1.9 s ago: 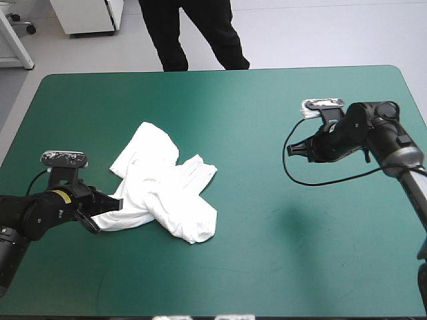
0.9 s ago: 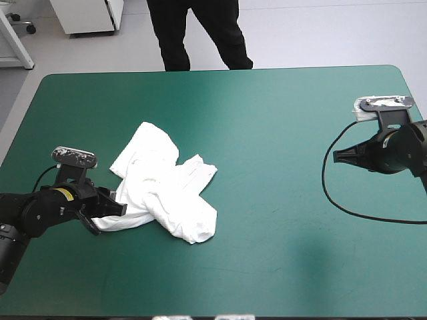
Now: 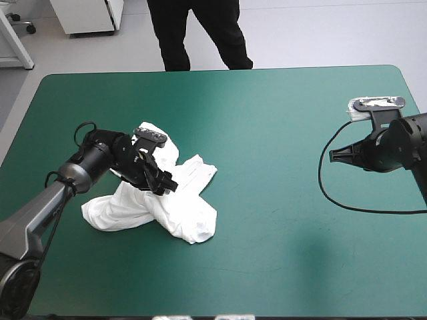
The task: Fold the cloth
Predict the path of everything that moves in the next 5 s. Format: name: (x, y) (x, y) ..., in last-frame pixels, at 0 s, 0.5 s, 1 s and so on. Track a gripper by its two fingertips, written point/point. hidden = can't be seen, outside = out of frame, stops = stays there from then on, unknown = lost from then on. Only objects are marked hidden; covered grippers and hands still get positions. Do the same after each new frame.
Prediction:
white T-shirt: (160, 189) (161, 187) (178, 192) (207, 202) (235, 212) stops
left gripper: (143, 188)/(161, 195) (156, 192)/(165, 194) (176, 197)/(183, 201) (202, 205)/(213, 213) (228, 212)/(243, 224) (185, 184)/(201, 190) (163, 184)/(178, 188) (169, 200)/(182, 203) (175, 204)/(179, 206) stops
right gripper: (364, 167)/(368, 168) (363, 165)/(367, 166) (363, 164)/(366, 165) (363, 164)/(366, 165) (363, 164)/(366, 165) (362, 165)/(366, 165) (361, 165)/(365, 165) (360, 165)/(364, 165) (360, 165)/(364, 165) (328, 173)/(350, 173) (292, 190)/(317, 189)

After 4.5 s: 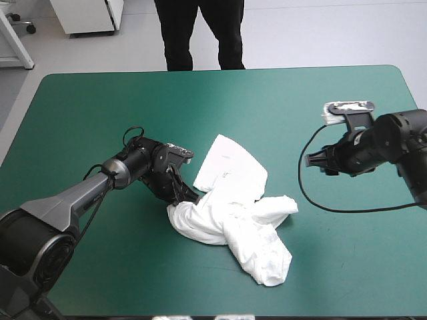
white T-shirt: (236, 211) (236, 211) (236, 211) (236, 211) (229, 170) (219, 88) (214, 119) (224, 197) (229, 194) stops
left gripper: (175, 203)/(179, 205) (175, 203)/(179, 205) (175, 203)/(179, 205) (175, 203)/(179, 205) (163, 156)/(166, 159) (111, 62)/(111, 67) (80, 98)/(79, 104) (126, 187)/(128, 191) (157, 188)/(160, 191) (150, 180)/(157, 182) (140, 171)/(151, 174)
right gripper: (328, 173)/(350, 173) (292, 190)/(316, 189) (282, 207)/(304, 207) (284, 215)/(293, 216) (292, 168)/(296, 169) (322, 81)/(324, 86) (346, 115)/(347, 121) (329, 188)/(331, 192) (305, 185)/(308, 188) (309, 182)/(320, 184) (316, 178)/(333, 180)

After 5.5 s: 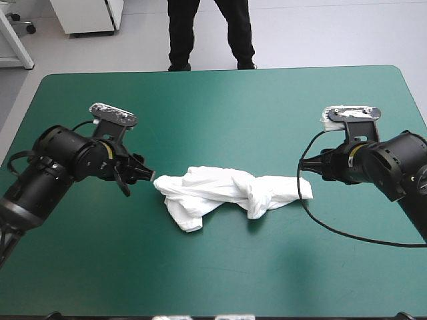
white T-shirt: (228, 193) (228, 193) (228, 193) (228, 193) (228, 193) (227, 192) (224, 172) (220, 151) (214, 130) (202, 114) (219, 137)
left gripper: (129, 163)/(144, 164) (144, 172)/(158, 175) (160, 183)/(169, 185) (165, 188)/(169, 189) (165, 188)/(169, 189) (165, 188)/(169, 189) (156, 158)/(159, 160) (148, 127)/(150, 131) (132, 90)/(133, 95) (79, 25)/(79, 32) (43, 31)/(48, 41)
right gripper: (322, 175)/(348, 176) (321, 175)/(347, 176) (320, 175)/(346, 177) (316, 178)/(342, 180) (297, 181)/(323, 182) (297, 190)/(322, 190) (308, 164)/(326, 166) (320, 139)/(330, 141) (335, 106)/(338, 109) (371, 43)/(373, 49) (400, 26)/(404, 33)

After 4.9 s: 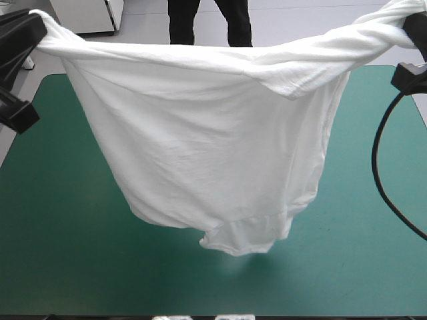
white T-shirt: (217, 128) (230, 189) (233, 209) (233, 214) (233, 214) (233, 214) (233, 214) (233, 214) (238, 212) (260, 203) (281, 192)
left gripper: (42, 21)/(44, 30) (120, 95)/(121, 100) (155, 130)/(157, 133) (165, 143)/(169, 145) (154, 136)/(166, 133) (117, 155)/(133, 150) (111, 166)/(127, 161) (111, 174)/(127, 168) stops
right gripper: (405, 22)/(408, 29) (356, 89)/(358, 94) (314, 123)/(317, 125) (295, 142)/(302, 144) (296, 138)/(317, 139) (309, 158)/(337, 159) (307, 195)/(334, 196) (303, 232)/(328, 234) (319, 235)/(326, 236) (352, 209)/(356, 211) (373, 176)/(378, 177)

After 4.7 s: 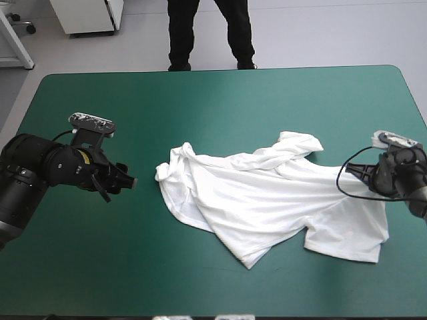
white T-shirt: (275, 197) (286, 189) (297, 181) stops
left gripper: (111, 175)/(127, 169) (111, 174)/(127, 168) (111, 173)/(127, 167) (112, 174)/(128, 168) (113, 175)/(129, 170) (134, 182)/(150, 175) (169, 190)/(187, 190) (187, 195)/(197, 196) (194, 197)/(198, 199) stops
right gripper: (372, 189)/(376, 191) (374, 164)/(380, 166) (376, 138)/(385, 140) (375, 129)/(401, 135) (344, 161)/(371, 164) (337, 203)/(366, 205) (338, 211)/(367, 214) (336, 212)/(365, 215) (330, 218)/(358, 222) (318, 231)/(343, 235) (314, 239)/(329, 241)

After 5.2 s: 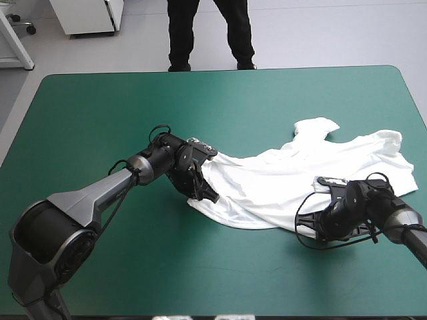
white T-shirt: (300, 179) (298, 175) (282, 156) (259, 124) (237, 95) (241, 142) (245, 180) (246, 184) stops
left gripper: (194, 197)/(198, 199) (185, 187)/(189, 188) (163, 119)/(164, 124) (99, 59)/(102, 61) (41, 2)/(45, 2) (108, 56)/(111, 58) (164, 104)/(166, 107) (172, 124)/(175, 127) (155, 117)/(165, 116) (148, 141)/(164, 136) (160, 201)/(178, 195)
right gripper: (318, 239)/(323, 240) (311, 210)/(315, 211) (327, 133)/(330, 136) (357, 65)/(361, 67) (383, 2)/(388, 2) (337, 61)/(340, 62) (300, 110)/(304, 111) (303, 120)/(310, 122) (311, 119)/(330, 121) (320, 122)/(346, 124) (326, 132)/(352, 134)

